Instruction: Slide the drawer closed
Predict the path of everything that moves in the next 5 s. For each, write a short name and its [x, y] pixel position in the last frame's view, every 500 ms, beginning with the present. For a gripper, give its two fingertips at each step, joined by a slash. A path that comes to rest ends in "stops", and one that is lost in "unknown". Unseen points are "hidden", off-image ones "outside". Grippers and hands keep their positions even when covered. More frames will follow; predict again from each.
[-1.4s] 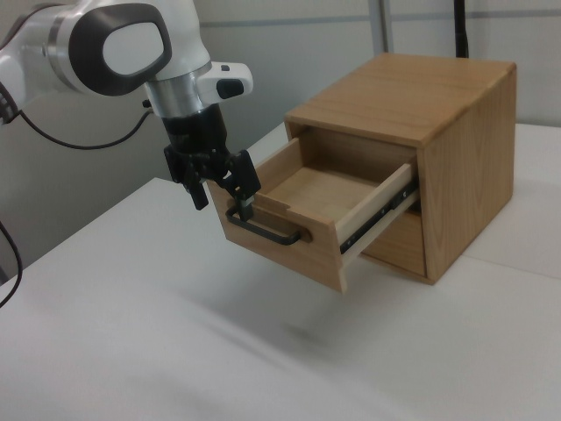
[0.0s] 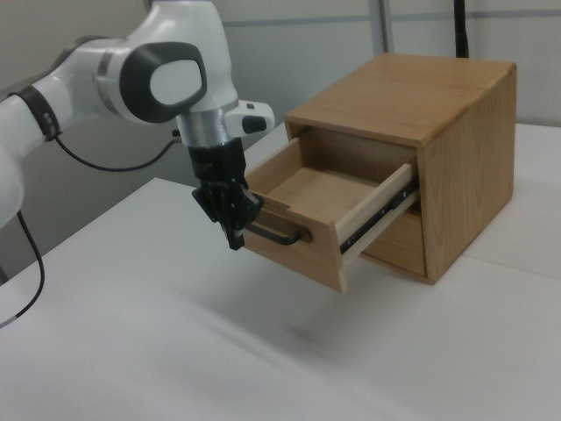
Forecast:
wooden drawer with black handle: [312, 207] [321, 200] [337, 187] [357, 170] [377, 153] [386, 146] stops
black robot gripper: [233, 246]/[239, 246] [258, 234]/[263, 234] [281, 214]/[286, 216] [304, 190]/[308, 193] [327, 166]/[331, 170] [315, 169]/[318, 171] [276, 191]/[280, 191] [248, 196]/[264, 200] [220, 201]/[248, 209] [203, 203]/[239, 214] [201, 201]/[241, 213]

